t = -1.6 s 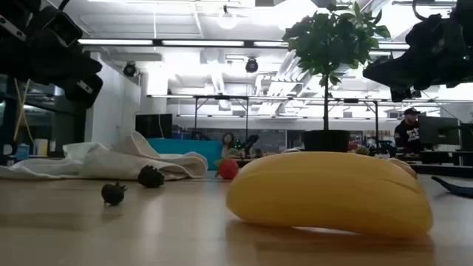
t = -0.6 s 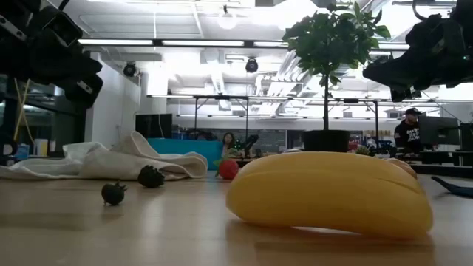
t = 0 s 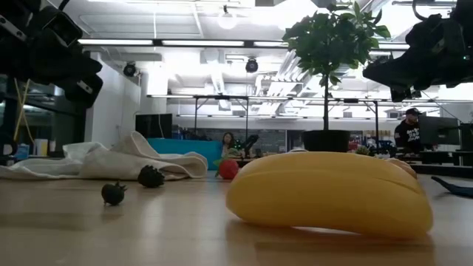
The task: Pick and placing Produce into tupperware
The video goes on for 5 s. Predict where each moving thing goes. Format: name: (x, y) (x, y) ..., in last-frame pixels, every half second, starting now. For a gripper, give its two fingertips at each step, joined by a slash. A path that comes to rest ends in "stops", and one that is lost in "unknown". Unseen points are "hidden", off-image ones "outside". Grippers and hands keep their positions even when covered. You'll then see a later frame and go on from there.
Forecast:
robot's left gripper: (98, 68)/(98, 68) (98, 68)/(98, 68) (100, 61)/(100, 61) (102, 62)/(102, 62) (107, 74)/(107, 74) (110, 71)/(110, 71) (101, 66)/(101, 66) (88, 60)/(88, 60) (76, 54)/(76, 54) stops
robot's right gripper: (361, 77)/(361, 77) (361, 77)/(361, 77) (360, 77)/(360, 77) (360, 73)/(360, 73) (357, 74)/(357, 75) (363, 16)/(363, 16) (357, 35)/(359, 38) (355, 71)/(381, 83) (370, 130)/(409, 134) (364, 159)/(411, 162) (363, 169)/(410, 172)

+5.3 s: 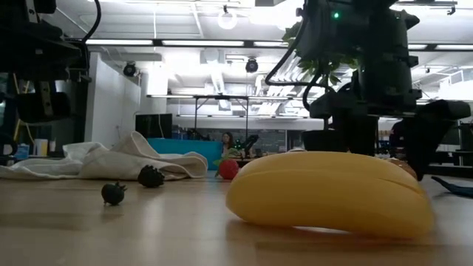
orange toy food piece: (395, 171) (391, 170) (386, 168) (341, 133) (272, 75) (214, 14) hidden hidden hidden hidden hidden
robot's left gripper: (75, 54)/(75, 54) (75, 54)/(75, 54) (75, 54)/(75, 54) (77, 54)/(77, 54) (100, 55)/(100, 55) (117, 19)/(116, 18) outside (159, 1)/outside outside outside outside
robot's right gripper: (367, 181)/(414, 182) (372, 181)/(406, 182) (373, 181)/(404, 182) (337, 149)/(366, 155) (243, 61)/(265, 80) outside/(208, 17) outside outside outside outside outside

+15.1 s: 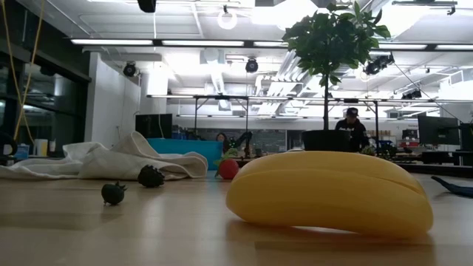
orange toy food piece: hidden hidden (186, 7) (177, 44) (183, 69) (195, 86) (191, 102) (186, 118) (182, 134) (182, 134) hidden
robot's left gripper: outside outside (190, 26)/(192, 12) (179, 60)/(183, 51) (183, 83)/(187, 76) (191, 97)/(196, 93) (183, 123)/(188, 121) (176, 140)/(180, 138) (173, 143)/(178, 141) stops

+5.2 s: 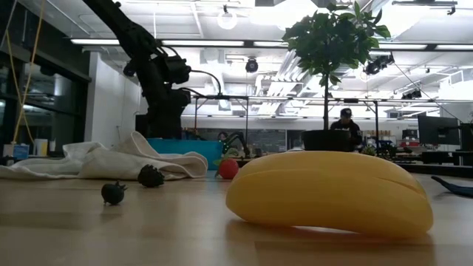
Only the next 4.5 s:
robot's left gripper: (171, 144)/(180, 140) (195, 111)/(199, 102) (191, 62)/(192, 56) (176, 46)/(177, 39) (153, 21)/(153, 12) (146, 6)/outside (140, 6)/outside (139, 7)/outside (135, 12)/(133, 2) (130, 17)/(128, 7)
robot's right gripper: outside outside outside outside outside (260, 32)/(274, 61) (293, 79)/(312, 89) (285, 104)/(310, 112) (283, 138)/(313, 142) (279, 156)/(309, 159)

